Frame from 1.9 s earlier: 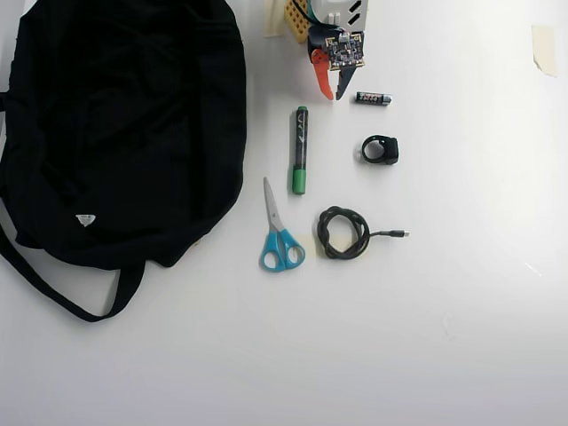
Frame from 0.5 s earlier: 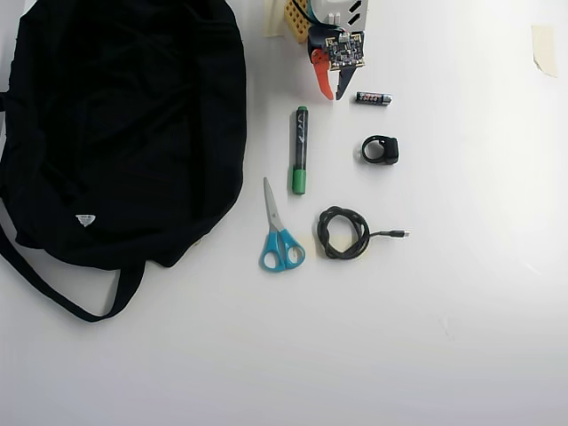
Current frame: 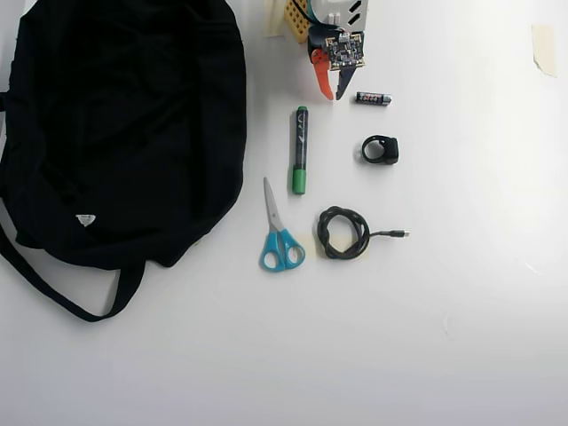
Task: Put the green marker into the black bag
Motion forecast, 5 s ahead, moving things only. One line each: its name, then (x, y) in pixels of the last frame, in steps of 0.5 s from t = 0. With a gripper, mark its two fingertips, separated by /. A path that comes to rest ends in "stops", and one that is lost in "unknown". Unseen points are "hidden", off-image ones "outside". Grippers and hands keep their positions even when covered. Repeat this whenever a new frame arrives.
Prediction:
gripper: (340, 98)/(340, 98) (345, 111)/(345, 111) (364, 126)/(363, 126) (375, 159)/(375, 159) (368, 220)/(359, 221) (375, 241)/(365, 242) (377, 244)/(367, 245) (369, 245)/(359, 246) (354, 203)/(349, 205) (353, 174)/(353, 174) (359, 140)/(359, 140)

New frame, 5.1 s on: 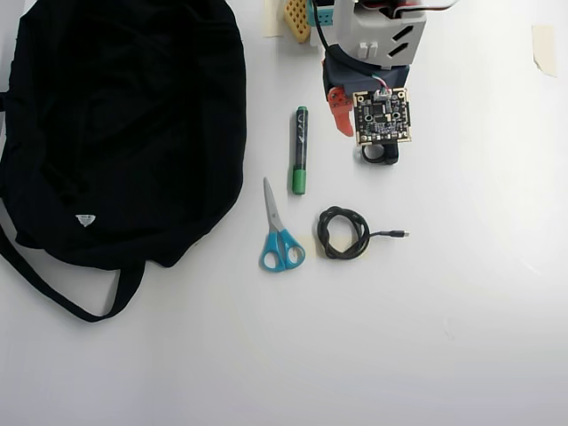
gripper: (359, 137)/(358, 137) (356, 133)/(356, 133) (354, 129)/(354, 129) (341, 127)/(340, 127) (327, 136)/(327, 136) (326, 135)/(326, 135) (315, 139)/(315, 139) (315, 146)/(314, 146) (314, 144)/(314, 144) (316, 141)/(311, 143) (321, 135)/(302, 145)

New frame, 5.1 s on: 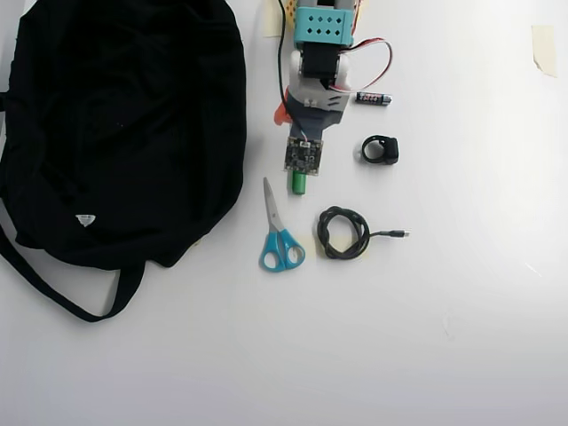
gripper: (325, 134)/(303, 146) (343, 137)/(329, 147) (341, 136)/(319, 151) (340, 136)/(318, 151) (336, 143)/(311, 158) (332, 142)/(307, 157) (332, 144)/(309, 158) (330, 148)/(307, 161) (326, 148)/(321, 151) (326, 148)/(321, 150) (327, 141)/(322, 144)

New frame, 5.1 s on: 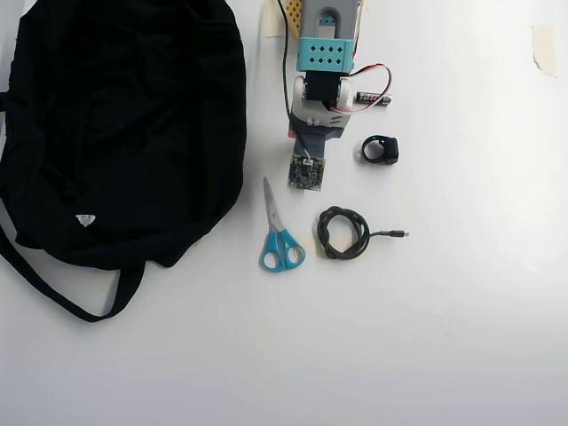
green marker: hidden hidden (315, 128) (272, 101) (175, 71) (118, 80) (121, 86) stops
gripper: (327, 142)/(322, 145) (328, 139)/(323, 142) (333, 126)/(327, 129) (288, 120)/(282, 122) (212, 102)/(205, 101) (155, 120)/(149, 117) (168, 121)/(150, 111) (338, 139)/(336, 140) (363, 86)/(363, 86) (348, 105)/(348, 105) (342, 96)/(342, 97)

